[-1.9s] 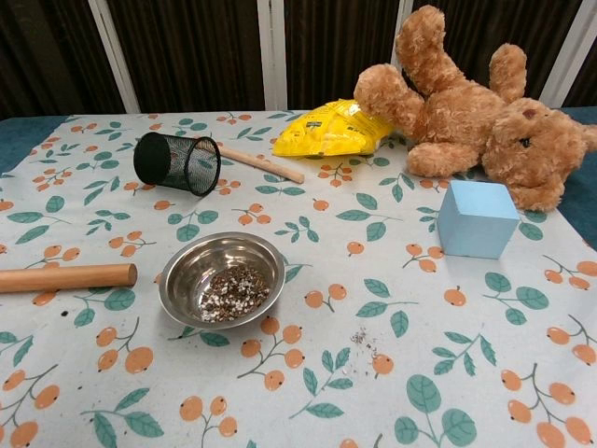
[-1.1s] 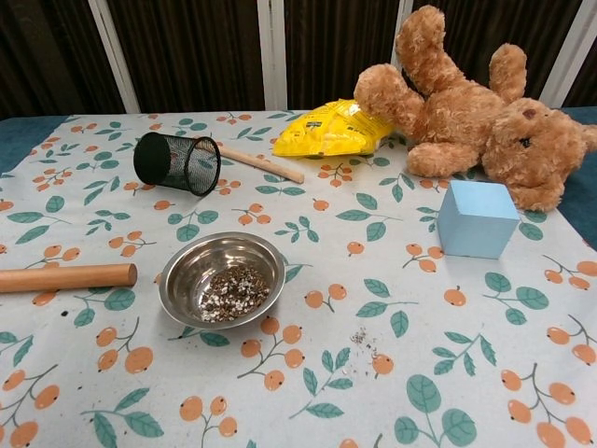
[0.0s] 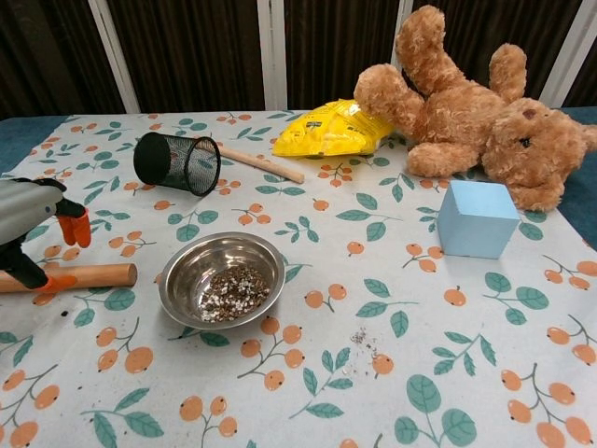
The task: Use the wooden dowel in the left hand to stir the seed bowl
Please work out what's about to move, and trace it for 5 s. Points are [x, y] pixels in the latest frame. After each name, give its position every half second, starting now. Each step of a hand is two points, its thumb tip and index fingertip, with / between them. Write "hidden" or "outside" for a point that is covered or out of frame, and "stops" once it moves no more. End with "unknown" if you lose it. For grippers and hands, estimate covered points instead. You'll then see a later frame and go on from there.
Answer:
thick wooden dowel: [63, 277] [63, 277] [63, 277] [63, 279] [63, 279] [63, 272] [57, 254] [48, 234] [41, 217] [27, 192] [15, 161]
left robot hand: [76, 279]/[85, 245] [97, 284]/[102, 258] [104, 288]/[107, 265] [107, 292]/[110, 269] [109, 289]/[110, 269] [110, 276]/[109, 254] [98, 254]/[97, 229] [84, 231]/[82, 203] [78, 209]/[70, 179] [62, 176]/[48, 142] [46, 111]/[41, 93]

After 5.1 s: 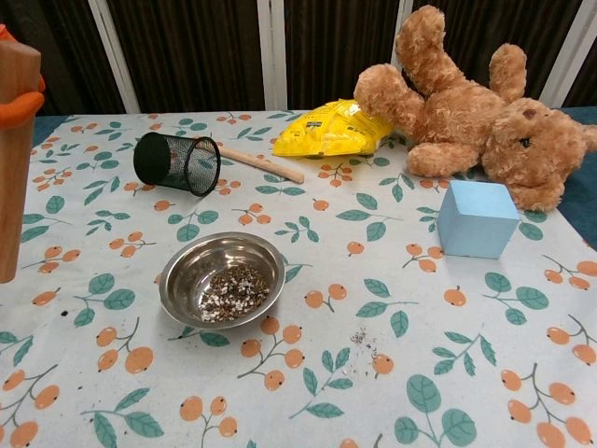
thick wooden dowel: [13, 154] [79, 105] [175, 112] [218, 133] [232, 170] [229, 189] [227, 189] [233, 165] [231, 179] [225, 189] [222, 180]
left robot hand: [43, 97]/[40, 82] [93, 0]/[88, 0] [191, 10]/[188, 9] [235, 61]/[237, 53] [248, 107]/[252, 97] [243, 131]/[247, 119] [238, 133]/[243, 122] [246, 104]/[251, 95] [245, 119]/[251, 110] [237, 133]/[242, 123] [232, 120]/[238, 110]

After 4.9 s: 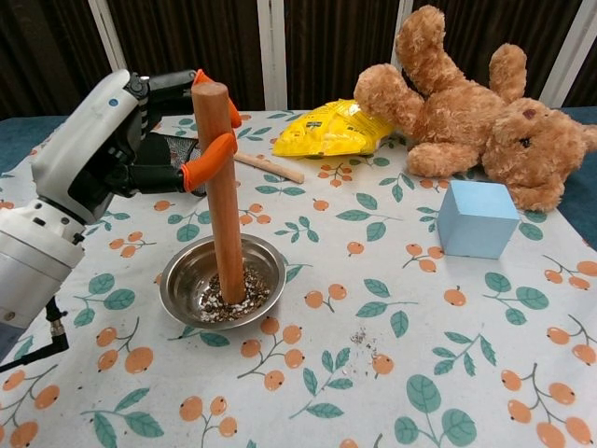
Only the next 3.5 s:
thick wooden dowel: [222, 190] [223, 138] [148, 102] [47, 89] [7, 120] [17, 184] [42, 228] [58, 239]
left robot hand: [232, 135]/[238, 125] [232, 59]/[239, 51] [160, 14]/[164, 11] [60, 49]/[61, 40] [13, 147]/[21, 122] [26, 203]/[35, 174] [48, 232]/[65, 197] [47, 228]/[75, 186]

